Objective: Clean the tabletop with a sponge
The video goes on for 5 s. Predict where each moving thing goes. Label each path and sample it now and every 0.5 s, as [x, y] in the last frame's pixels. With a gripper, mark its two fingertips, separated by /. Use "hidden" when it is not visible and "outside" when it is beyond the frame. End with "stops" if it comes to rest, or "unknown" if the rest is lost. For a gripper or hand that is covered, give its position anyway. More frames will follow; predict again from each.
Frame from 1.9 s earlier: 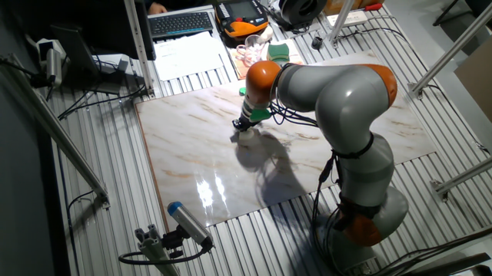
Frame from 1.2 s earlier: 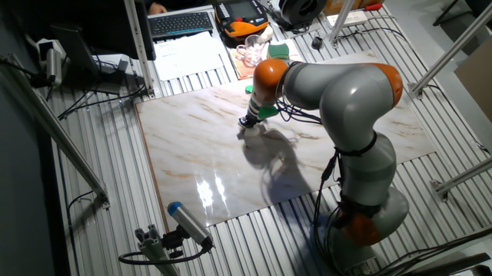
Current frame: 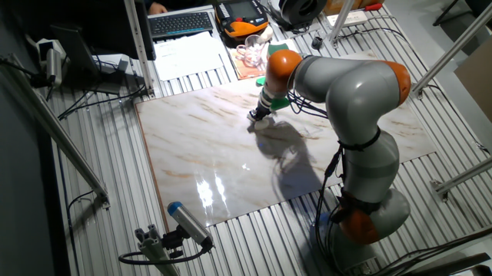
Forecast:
white sponge: [261, 123] [264, 122] [268, 119] stops
gripper: [257, 118]/[259, 117] [260, 116]/[262, 116] [265, 113]/[267, 113] [265, 113]/[267, 113] [265, 113]/[267, 113] [265, 113]/[267, 113] [265, 113]/[267, 113] [264, 113]/[266, 113] [263, 114]/[265, 113] [265, 114]/[267, 113] [268, 115]/[269, 114]

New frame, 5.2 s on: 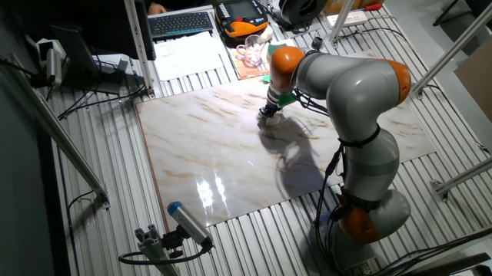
white sponge: [272, 120] [275, 117] [278, 117] [281, 117] [285, 116] [286, 116] [289, 115] [292, 112] [293, 109] stops
gripper: [269, 114]/[270, 114] [272, 112]/[273, 112] [274, 112]/[276, 111] [277, 112]/[278, 112] [281, 111]/[283, 110] [282, 113]/[284, 112] [286, 112]/[287, 111] [288, 109]/[289, 108] [289, 104]/[290, 104] stops

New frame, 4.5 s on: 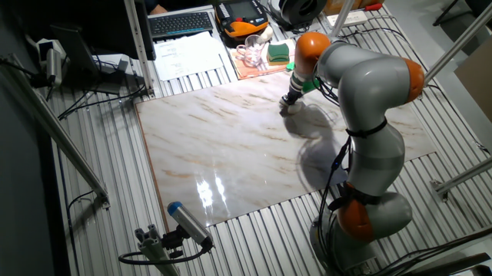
white sponge: [294, 107] [295, 107] [296, 106] [299, 106] [302, 105] [303, 106] [305, 109] [308, 110] [308, 110] [306, 109] [303, 107]
gripper: [289, 102]/[291, 102] [290, 102]/[291, 101] [291, 102]/[293, 101] [295, 102]/[296, 101] [297, 100]/[298, 99] [298, 101]/[300, 100] [300, 104]/[302, 103] [304, 105]/[305, 104] [304, 106]/[305, 105] [302, 105]/[303, 104] [298, 103]/[299, 102]

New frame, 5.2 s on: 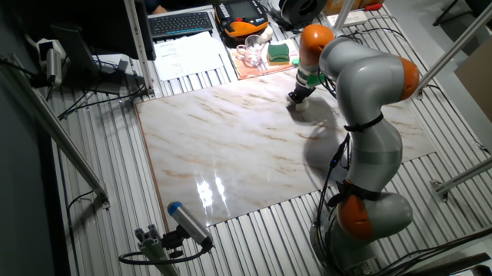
gripper: [296, 102]/[298, 101] [294, 100]/[296, 99] [292, 98]/[293, 98] [289, 96]/[290, 96] [290, 97]/[292, 97] [295, 100]/[297, 99] [298, 101]/[300, 100] [300, 101]/[301, 100] [302, 103]/[303, 102] [304, 105]/[306, 105] [305, 107]/[306, 106]

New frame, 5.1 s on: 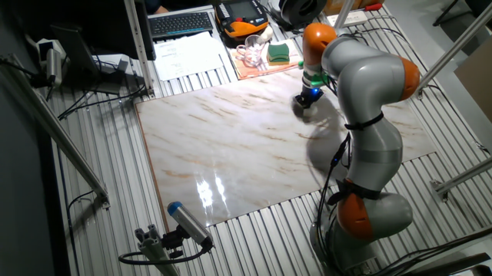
white sponge: [308, 110] [306, 109] [304, 108] [303, 107] [299, 104] [294, 103] [290, 104] [285, 109] [281, 115] [279, 121] [276, 125]
gripper: [304, 107]/[306, 106] [302, 105]/[303, 104] [300, 103]/[302, 103] [298, 102]/[300, 102] [295, 100]/[297, 100] [290, 99]/[292, 98] [286, 99]/[287, 99] [281, 104]/[282, 104] [278, 111]/[279, 111] [275, 117]/[277, 116] [273, 121]/[274, 121]

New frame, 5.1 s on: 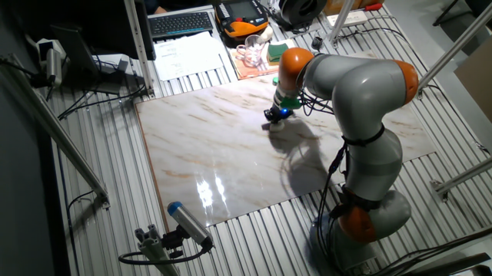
white sponge: [276, 126] [272, 129] [267, 132] [263, 135] [260, 136] [256, 136] [252, 135] stops
gripper: [273, 121]/[274, 121] [269, 123]/[271, 123] [265, 125]/[267, 125] [261, 128]/[263, 128] [258, 131]/[260, 131] [253, 131]/[255, 131] [250, 130]/[251, 130] stops

